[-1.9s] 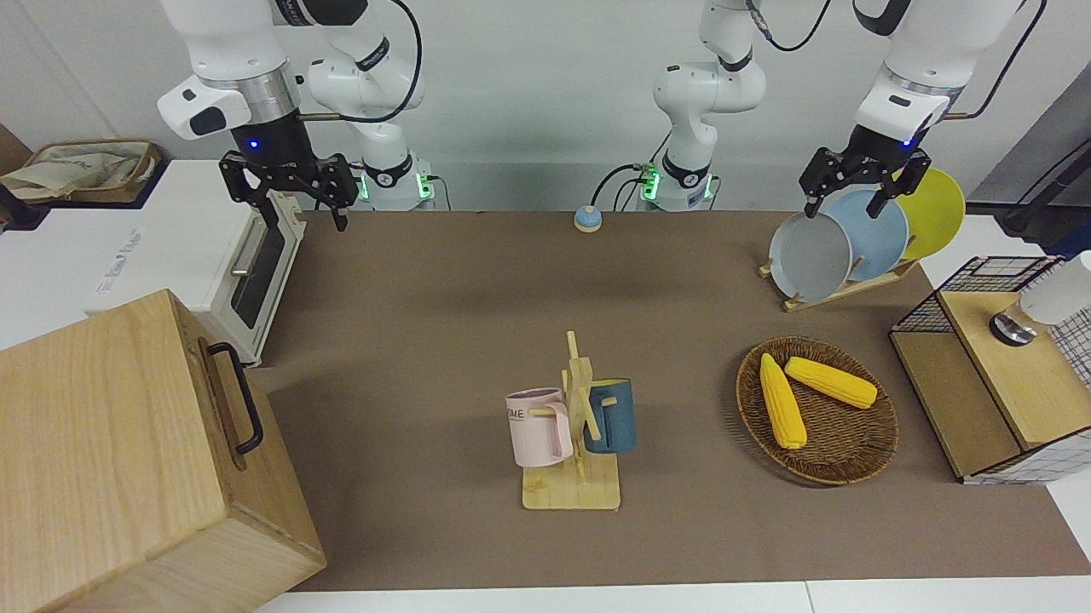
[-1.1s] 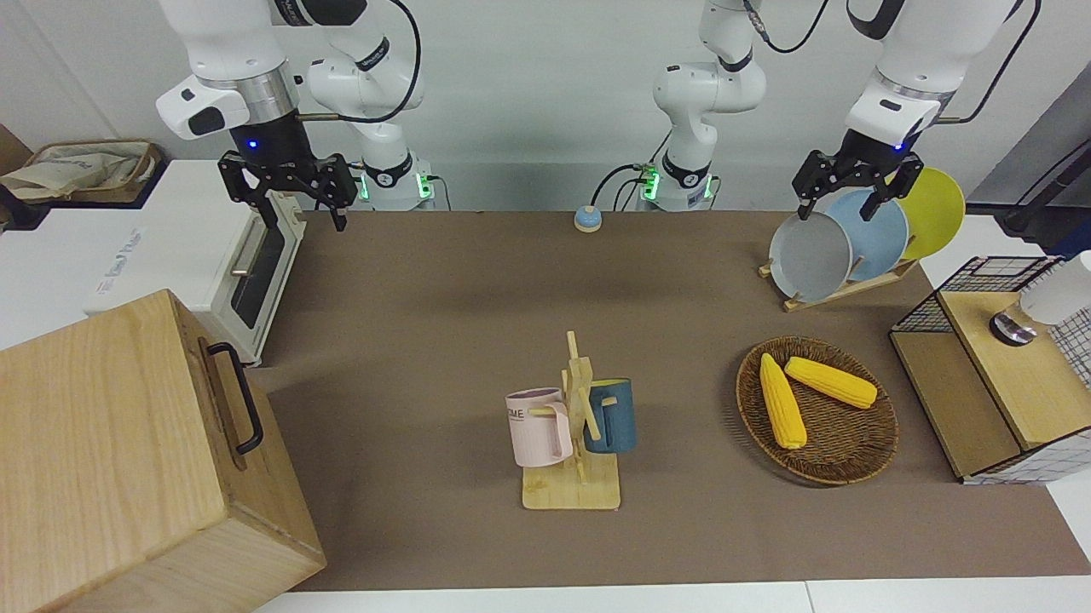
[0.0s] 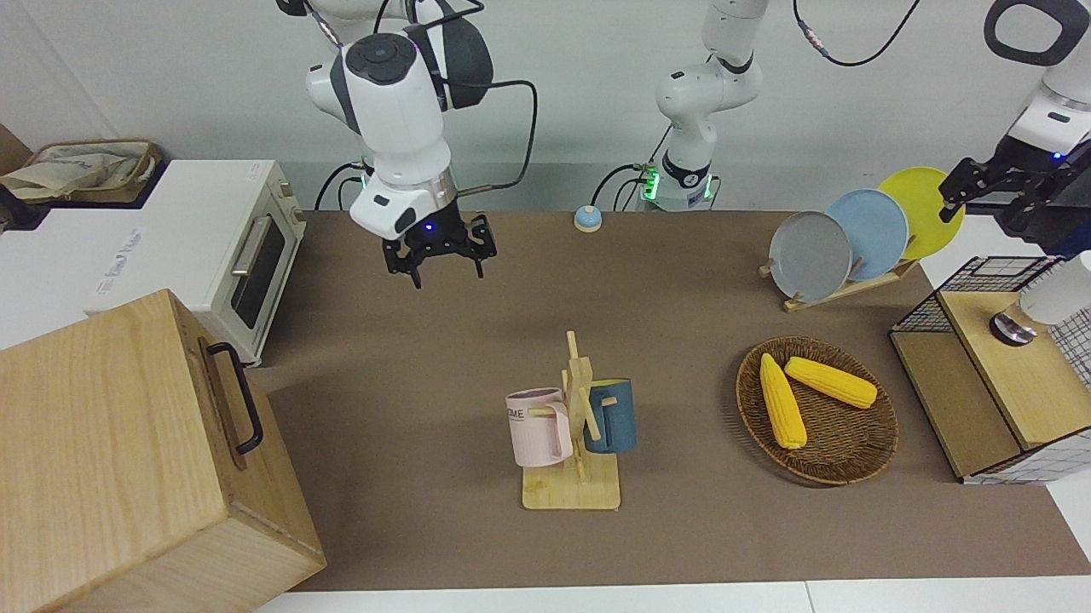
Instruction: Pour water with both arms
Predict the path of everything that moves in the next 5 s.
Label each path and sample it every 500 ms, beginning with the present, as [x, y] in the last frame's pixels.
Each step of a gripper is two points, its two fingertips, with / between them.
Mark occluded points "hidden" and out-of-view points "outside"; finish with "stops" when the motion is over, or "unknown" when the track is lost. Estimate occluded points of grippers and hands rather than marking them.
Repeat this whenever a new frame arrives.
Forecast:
pink mug: [539, 427] [539, 427] [539, 427] [539, 427] [539, 427] [537, 428] [534, 430] [531, 432] [501, 434] [465, 434] [443, 404]
white bottle with metal cap: [1052, 300] [1052, 300] [1052, 300] [1052, 300] [1052, 300] [1052, 300] [1053, 301] [1053, 301] [1065, 293] [1079, 282] [1067, 264]
left gripper: [418, 286]/[481, 278] [450, 348]/[511, 333] [466, 384]/[526, 366] [476, 411]/[530, 390] [484, 422]/[522, 399] [492, 424]/[516, 404] [493, 424]/[510, 407] [494, 424]/[504, 411] [464, 424]/[472, 412] [428, 423]/[435, 410] [409, 396]/[419, 383]
right gripper: [946, 221]/[1011, 226] [999, 231]/[1054, 241] [1026, 253]/[1074, 261] [1041, 277]/[1086, 281] [1035, 294]/[1084, 295] [1029, 301]/[1079, 299] [1031, 305]/[1075, 299] [1033, 309]/[1071, 298] [1054, 297]/[1079, 286] [1078, 280]/[1089, 271] [1061, 264]/[1084, 253]

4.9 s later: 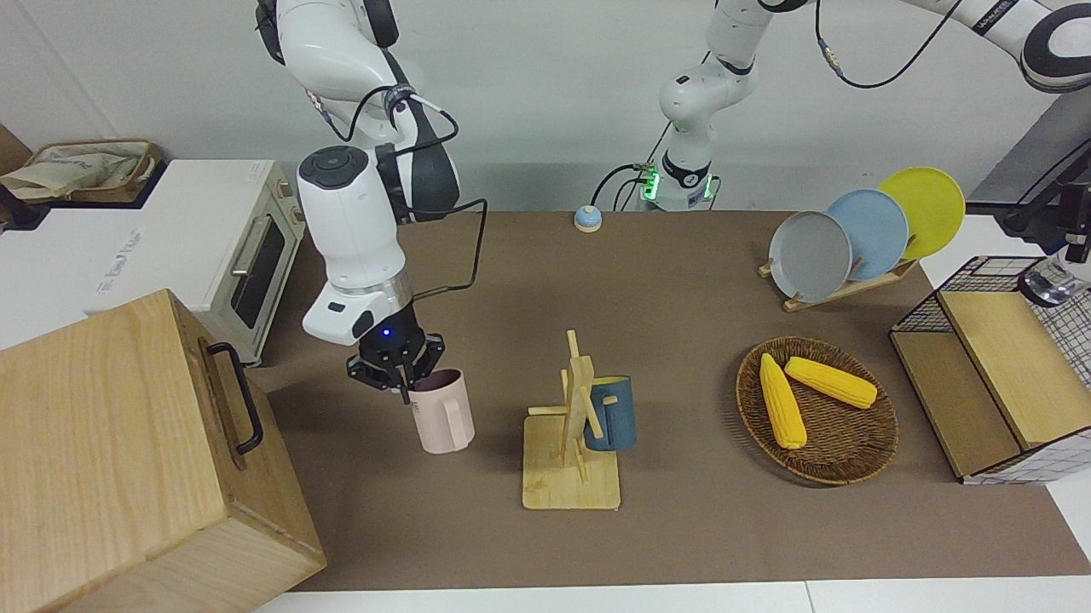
pink mug: [442, 412] [454, 353] [542, 317] [606, 323] [639, 343] [658, 347] stops
white bottle with metal cap: [1072, 267] [1034, 240] [938, 230] [859, 223] [834, 227] [821, 228] [819, 228] [818, 228] [816, 228] [789, 231] [741, 235]
left gripper: [406, 404]/[416, 390] [428, 346]/[438, 336] [518, 308]/[528, 301] [584, 310]/[594, 303] [620, 329]/[630, 322] [641, 334]/[651, 327] [643, 330]/[659, 325] [635, 322]/[668, 323] [614, 307]/[666, 312] [524, 267]/[582, 274] [413, 265]/[473, 273]
right gripper: [1069, 266]/[1089, 255] [1010, 251]/[1049, 238] [907, 242]/[955, 225] [834, 232]/[878, 222] [809, 235]/[852, 225] [797, 237]/[840, 226] [795, 237]/[838, 228] [794, 237]/[837, 228] [791, 237]/[835, 228] [764, 237]/[810, 231] [717, 240]/[762, 235]

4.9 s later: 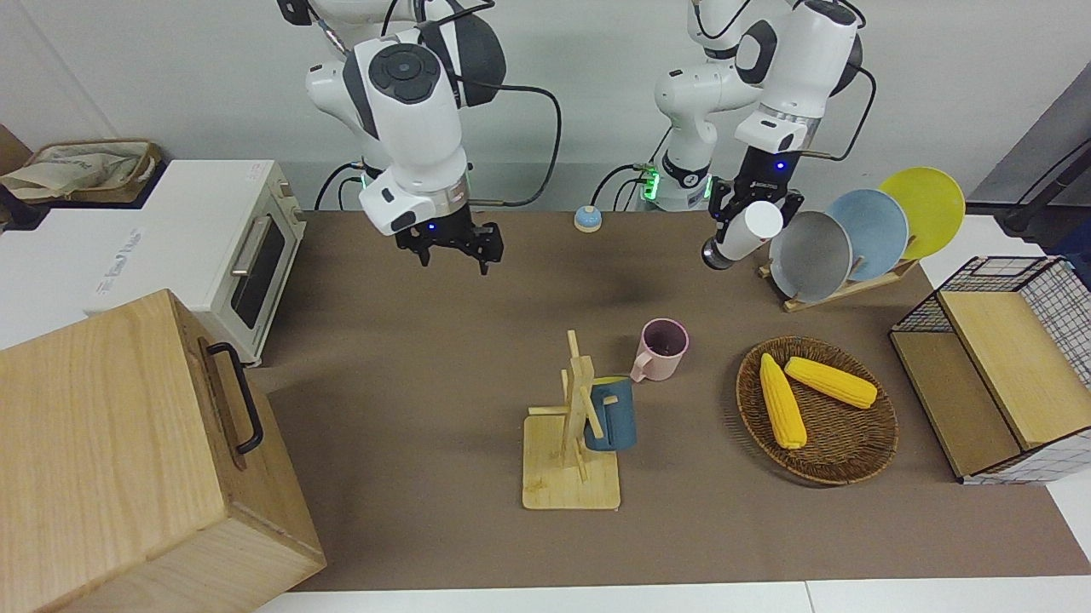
white bottle with metal cap: [745, 233] [715, 246] [688, 259] [679, 273] [674, 277] [675, 283] stops
left gripper: [425, 266]/[484, 274] [337, 260]/[400, 267] [260, 248]/[327, 253] [267, 217]/[335, 222] [276, 213]/[344, 217] stops
right gripper: [721, 238]/[765, 233] [692, 249]/[736, 246] [665, 261]/[710, 259] [658, 275]/[702, 273] [652, 279]/[698, 277] [654, 283]/[697, 283] stops

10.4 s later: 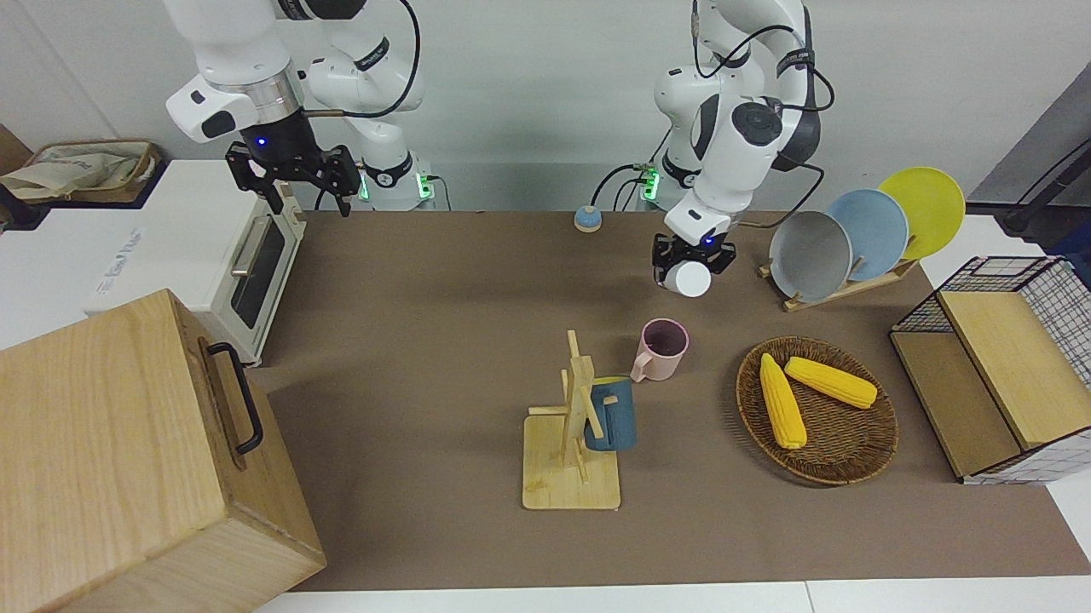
white bottle with metal cap: [685, 276] [775, 270] [881, 267] [985, 270] [1031, 288] [1076, 305] [1074, 313] [1068, 321] stops
right gripper: [661, 278]/[709, 274] [749, 278]/[795, 270] [851, 278]/[899, 265] [956, 281]/[1001, 267] [1016, 292]/[1044, 279] [1077, 302]/[1086, 292] [1069, 312]/[1088, 301] [1057, 322]/[1087, 309] [1046, 330]/[1086, 316] [1042, 321]/[1089, 310] [1034, 297]/[1086, 291]

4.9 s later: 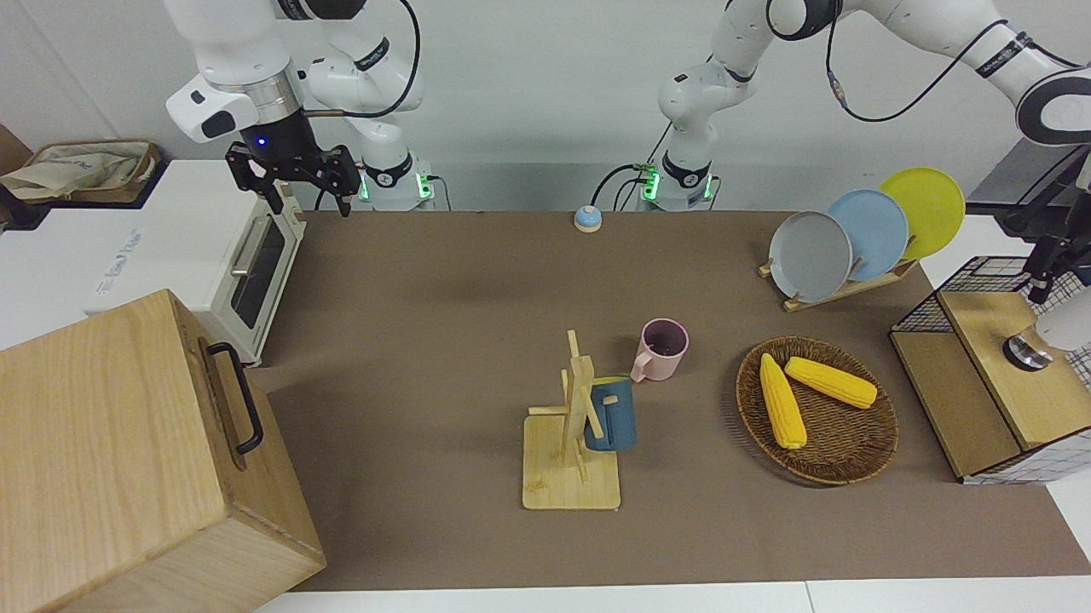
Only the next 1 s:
right gripper: [1036, 303]/[1088, 296] [1013, 261]/[1071, 261] [909, 237]/[972, 235]

